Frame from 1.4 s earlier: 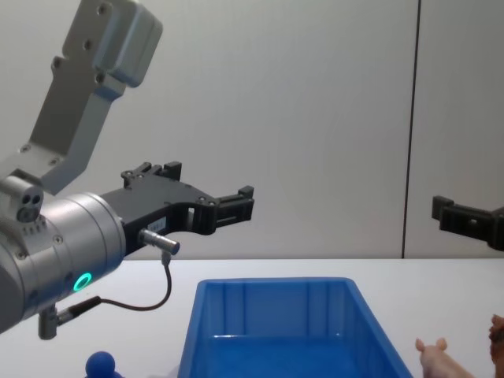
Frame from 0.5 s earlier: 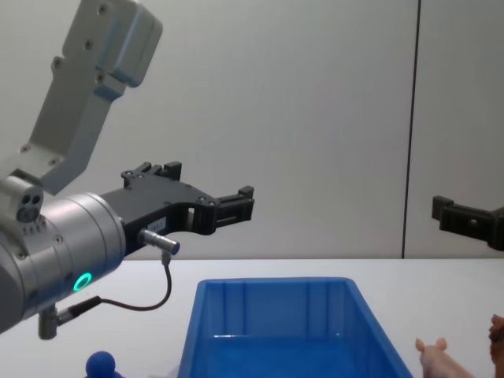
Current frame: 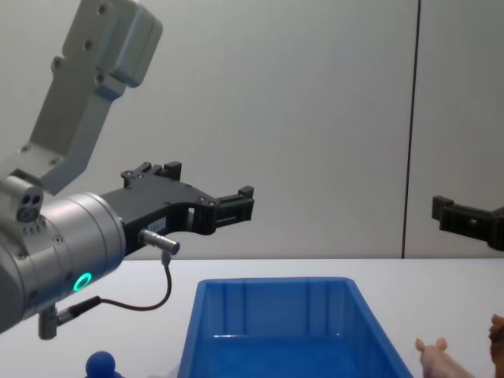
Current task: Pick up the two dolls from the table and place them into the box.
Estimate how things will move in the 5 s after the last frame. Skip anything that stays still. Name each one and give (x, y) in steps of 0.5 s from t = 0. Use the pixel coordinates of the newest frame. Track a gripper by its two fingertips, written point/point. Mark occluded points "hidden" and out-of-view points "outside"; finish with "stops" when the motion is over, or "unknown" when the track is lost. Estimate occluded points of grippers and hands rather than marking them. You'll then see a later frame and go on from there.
brown toy lion: (499, 348) (499, 348) (499, 348) (499, 348) (499, 348) (490, 329) (480, 305) (469, 281) (375, 327) (302, 361) (276, 369)
right gripper: (439, 208)/(502, 197) (462, 244)/(502, 231) (486, 279)/(502, 266) (495, 322)/(502, 308) (494, 369)/(502, 355) (485, 356)/(499, 345) (475, 329)/(492, 320) (464, 302)/(485, 295) (379, 283)/(409, 274) (319, 275)/(364, 261) (320, 278)/(383, 262)

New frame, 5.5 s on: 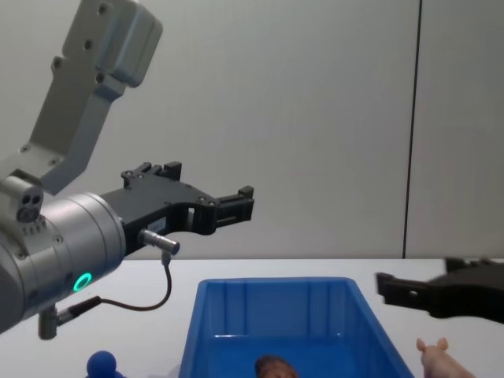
brown toy lion: (276, 369) (276, 369) (276, 369) (276, 369) (276, 369) (276, 369) (276, 369) (268, 370) stops
pink toy pig: (443, 365) (443, 365) (443, 365) (443, 365) (449, 350) (415, 271) (350, 299) (326, 348) (317, 368) stops
left gripper: (247, 198)/(175, 172) (247, 198)/(175, 172) (247, 198)/(175, 172) (247, 198)/(175, 172) (247, 198)/(175, 172) (247, 198)/(175, 172) (247, 198)/(175, 172) (247, 198)/(175, 172) (247, 198)/(175, 172) (241, 204)/(169, 178) (213, 232)/(140, 210)
right gripper: (383, 283)/(450, 268) (429, 322)/(500, 306) (428, 365)/(500, 347) outside (439, 376)/(475, 369) (402, 297)/(433, 287) (339, 272)/(375, 262) (337, 271)/(393, 259) (369, 267)/(437, 256) (418, 266)/(490, 257) (432, 266)/(497, 257)

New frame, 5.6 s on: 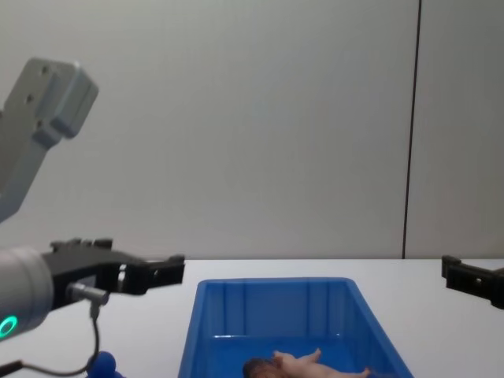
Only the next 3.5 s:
blue round-headed doll: (102, 369) (102, 369) hidden hidden (122, 313) (148, 326) (192, 347) (227, 365)
left gripper: (178, 266)/(106, 248) (151, 318)/(80, 302) (131, 359)/(72, 345) (133, 334)/(88, 325) (135, 310)/(103, 304) (175, 280)/(143, 274) (240, 245)/(199, 238) (292, 218)/(244, 209)

